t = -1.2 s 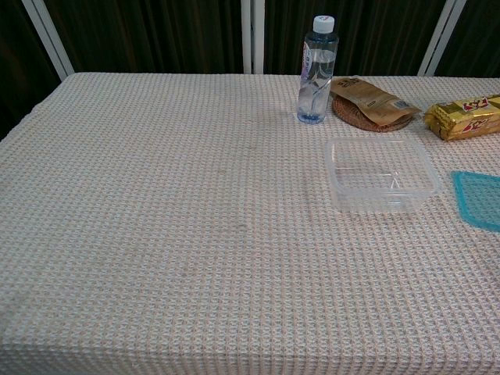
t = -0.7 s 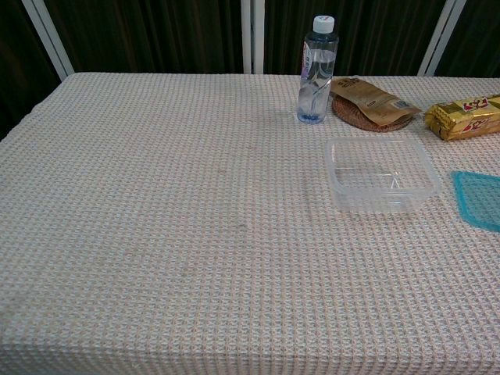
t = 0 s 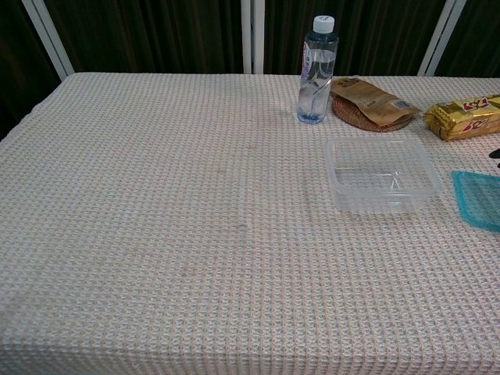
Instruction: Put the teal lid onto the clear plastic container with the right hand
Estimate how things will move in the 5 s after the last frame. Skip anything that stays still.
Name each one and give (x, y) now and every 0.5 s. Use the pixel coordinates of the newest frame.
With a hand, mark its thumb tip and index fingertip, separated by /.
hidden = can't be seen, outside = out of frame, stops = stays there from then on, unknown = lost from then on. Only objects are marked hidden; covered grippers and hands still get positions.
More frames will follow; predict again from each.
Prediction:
teal plastic lid: (498, 203) (498, 203) (498, 190) (470, 162) (405, 147) (383, 165) stops
right robot hand: (498, 230)/(498, 166) (498, 238)/(495, 176) (498, 237)/(498, 174) outside (419, 183)/(379, 116) (391, 200)/(362, 137) (388, 197)/(364, 133) (387, 196)/(367, 134) (384, 198)/(366, 136) (383, 203)/(366, 130) (392, 216)/(364, 134)

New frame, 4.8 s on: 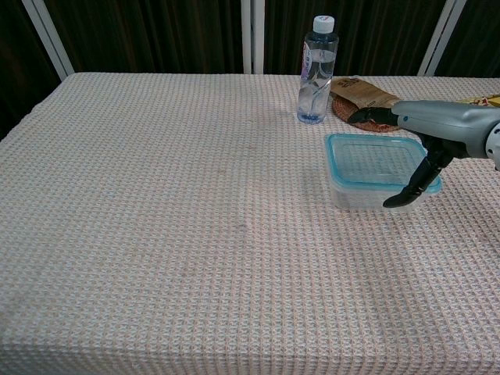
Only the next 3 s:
right robot hand: (384, 205)/(367, 125) (405, 232)/(359, 147) (402, 257)/(354, 177) (394, 246)/(350, 169) (392, 210)/(358, 141) (375, 204)/(344, 141) (370, 210)/(341, 145)

